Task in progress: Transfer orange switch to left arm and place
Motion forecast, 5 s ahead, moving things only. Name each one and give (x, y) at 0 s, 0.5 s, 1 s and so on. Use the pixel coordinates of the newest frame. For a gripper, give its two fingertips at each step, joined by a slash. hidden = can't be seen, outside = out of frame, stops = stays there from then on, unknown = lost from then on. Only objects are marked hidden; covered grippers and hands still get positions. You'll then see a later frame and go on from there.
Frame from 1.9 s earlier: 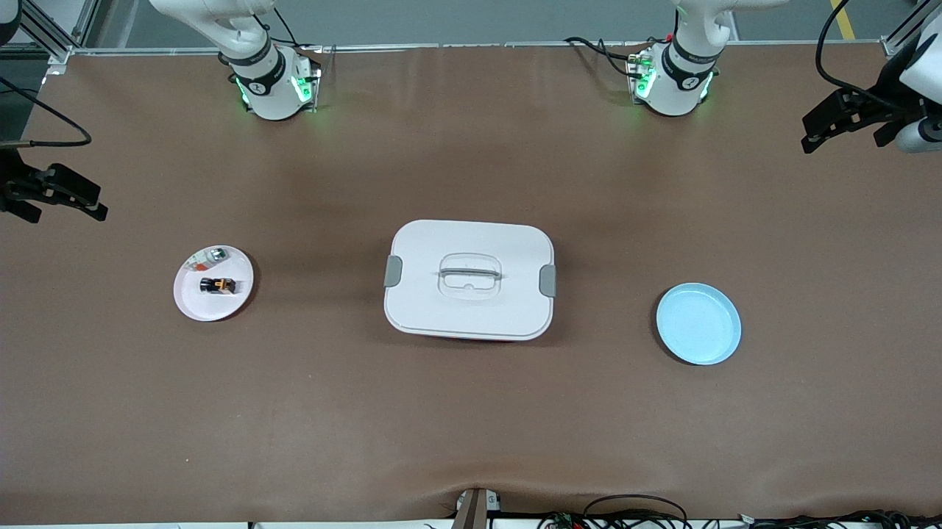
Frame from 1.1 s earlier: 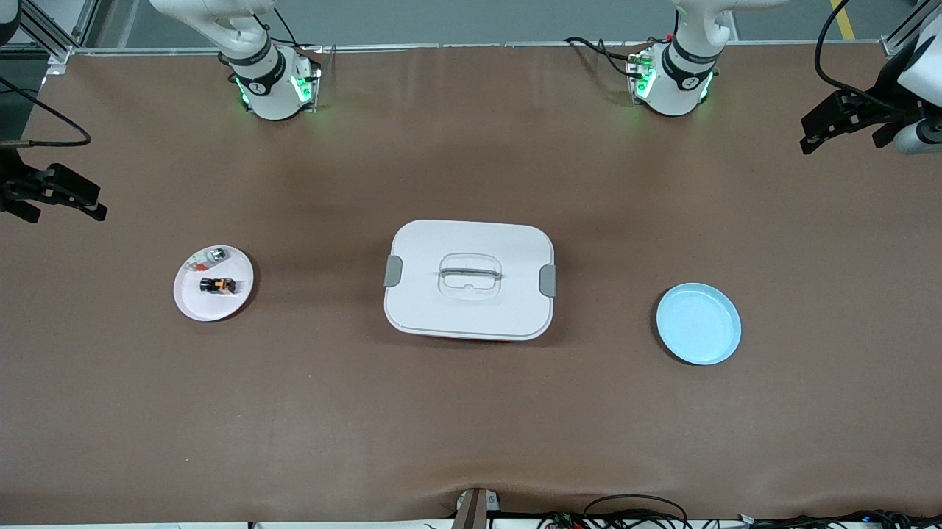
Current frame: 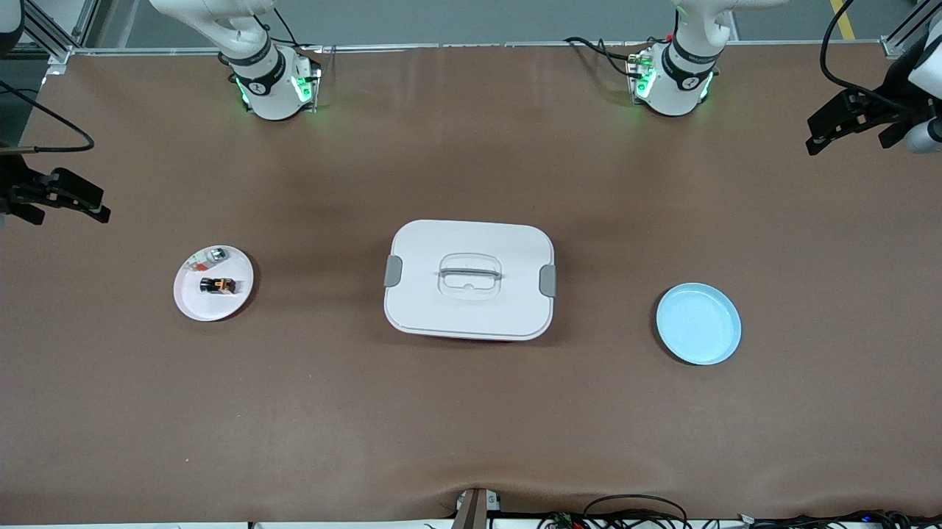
robot's left gripper: (812, 150)/(878, 144) (814, 152)/(880, 146) (818, 154)/(884, 147) (811, 161)/(876, 154) (806, 165)/(870, 158) (803, 167)/(867, 161) (799, 169)/(862, 163) (798, 169)/(860, 164) (790, 177)/(852, 172) (777, 176)/(837, 174) (747, 174)/(807, 176)
robot's right gripper: (45, 219)/(105, 217) (65, 230)/(122, 229) (106, 265)/(157, 265) (140, 282)/(185, 283) (165, 285)/(206, 286) (179, 286)/(218, 286) (186, 285)/(224, 285) (190, 283)/(228, 283) (190, 282)/(229, 284) stops

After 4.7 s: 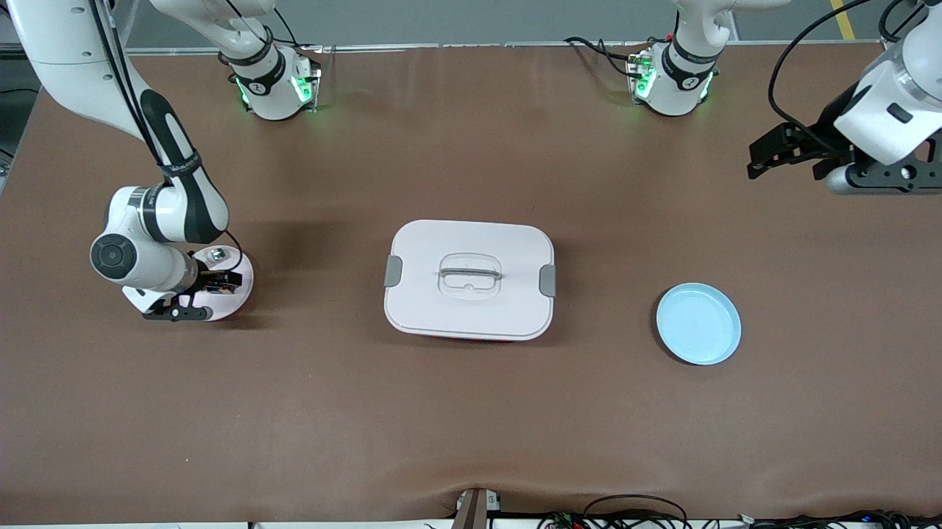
orange and black switch: (218, 285) (219, 284) (221, 284) (224, 282) (224, 281) (209, 264) (214, 234) (295, 198) (393, 170) (469, 158) (520, 156)
robot's left gripper: (754, 174)/(814, 175) (739, 178)/(798, 180) (735, 180)/(794, 183) (735, 180)/(794, 183) (734, 182)/(793, 184) (734, 184)/(792, 186) (732, 185)/(791, 187) (718, 185)/(776, 189) (675, 178)/(728, 189) (627, 165)/(675, 172) (587, 152)/(632, 158)
robot's right gripper: (195, 283)/(233, 283) (198, 282)/(236, 282) (199, 282)/(237, 283) (205, 284)/(235, 284) (204, 283)/(233, 283) (182, 266)/(214, 266) (177, 233)/(215, 234) (271, 183)/(306, 195) (385, 143)/(414, 166) (477, 133)/(499, 164) (533, 137)/(548, 172)

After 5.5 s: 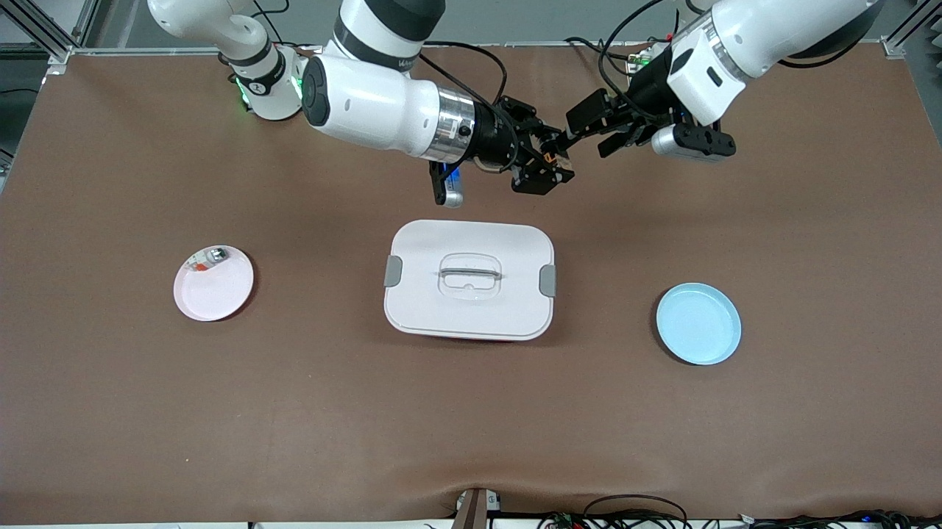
orange and black switch: (555, 157) (556, 159) (556, 159) (556, 159) (555, 162) (561, 169) (608, 202) (656, 235) (689, 262) (705, 283) (709, 301)
robot's left gripper: (560, 145)/(599, 152) (559, 145)/(593, 151) (538, 154)/(571, 162) (540, 159)/(564, 166) (541, 162)/(560, 168) (548, 175)/(567, 181) (581, 200)/(602, 205) (643, 234)/(663, 241) (687, 253)/(704, 265) (704, 272)/(717, 288) (716, 293)/(723, 311)
robot's right gripper: (560, 138)/(571, 175) (561, 140)/(572, 177) (561, 140)/(572, 177) (561, 140)/(572, 177) (560, 142)/(572, 179) (556, 136)/(570, 185) (546, 146)/(560, 195) (486, 148)/(516, 184) (371, 166)/(417, 184) (265, 183)/(317, 186) (176, 195)/(230, 190)

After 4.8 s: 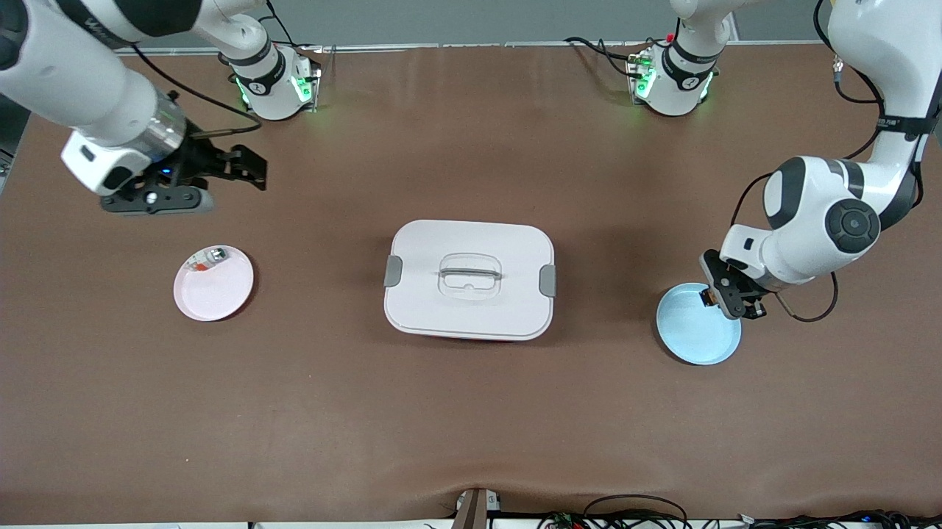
orange and black switch: (711, 297) (707, 308) (702, 311) (701, 315) stops
robot's left gripper: (714, 287)/(722, 304) (710, 301)/(714, 319) (706, 304)/(708, 321) (704, 310)/(706, 327) (702, 313)/(705, 329) (700, 314)/(704, 331) (698, 315)/(701, 331) (697, 316)/(700, 333) (705, 311)/(714, 349) (723, 313)/(744, 352) (724, 317)/(759, 352)
robot's right gripper: (207, 188)/(261, 185) (122, 206)/(176, 201) (75, 209)/(134, 207) (76, 215)/(136, 213) (80, 217)/(138, 215) (69, 217)/(128, 216) (72, 217)/(131, 216) (76, 219)/(134, 217) (82, 222)/(140, 220) (60, 221)/(119, 220) (36, 217)/(97, 217)

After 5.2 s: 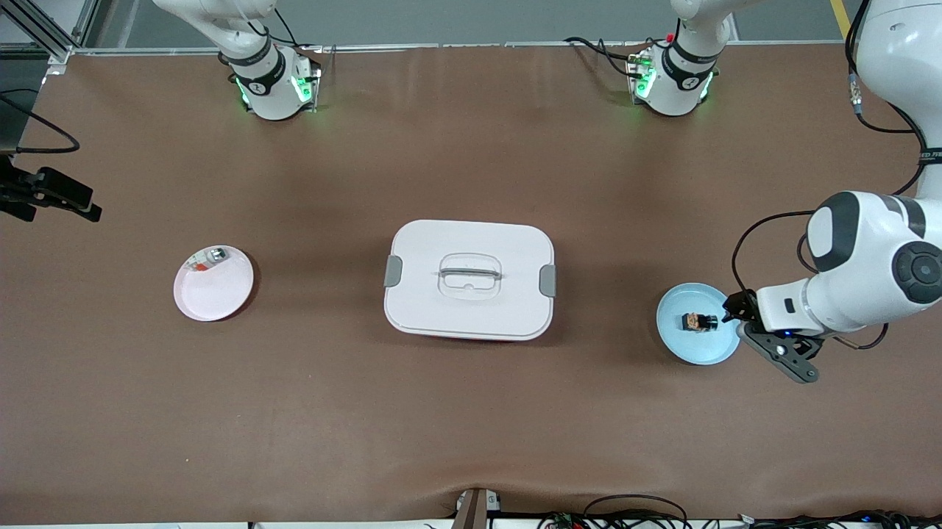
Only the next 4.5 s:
robot's left gripper: (727, 320)/(765, 351) (737, 322)/(785, 341) (741, 308)/(794, 315) (760, 282)/(818, 284) (775, 256)/(838, 257) (807, 235)/(876, 231) (807, 189)/(872, 187) (798, 168)/(861, 168) (797, 160)/(861, 160) (796, 160)/(859, 160)

